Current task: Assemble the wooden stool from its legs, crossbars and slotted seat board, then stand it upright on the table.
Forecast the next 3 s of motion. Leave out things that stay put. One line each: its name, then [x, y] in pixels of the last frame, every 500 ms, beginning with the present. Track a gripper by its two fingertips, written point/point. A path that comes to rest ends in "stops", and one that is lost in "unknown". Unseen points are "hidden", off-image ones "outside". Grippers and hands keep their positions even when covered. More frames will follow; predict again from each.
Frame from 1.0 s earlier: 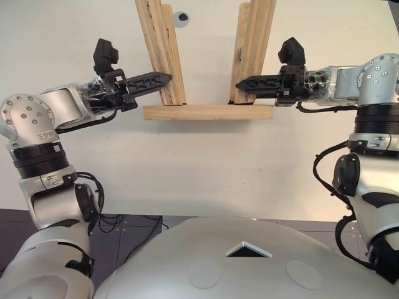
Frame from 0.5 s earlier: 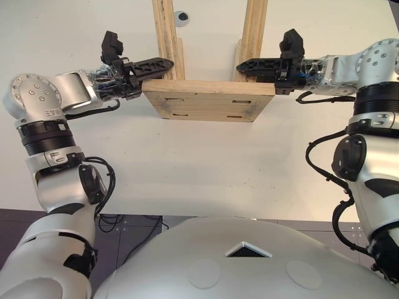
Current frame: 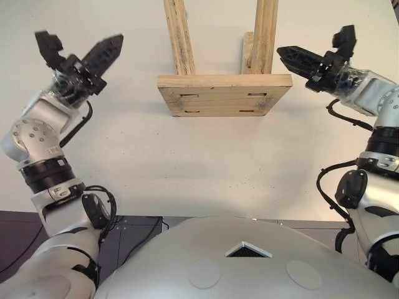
wooden stool: [223, 65] [223, 65] [224, 63] [222, 56] [221, 34] [212, 23] [204, 25]
left gripper: [122, 35]/[120, 47] [156, 101]/[142, 78] [176, 103]/[167, 80] [168, 85]/[160, 70] [155, 26]/[149, 26] [147, 0]/[143, 0] outside
right gripper: [277, 49]/[280, 59] [295, 84]/[301, 71] [264, 103]/[275, 87] [273, 84]/[278, 76] [293, 24]/[293, 27] [299, 0]/[300, 0] outside

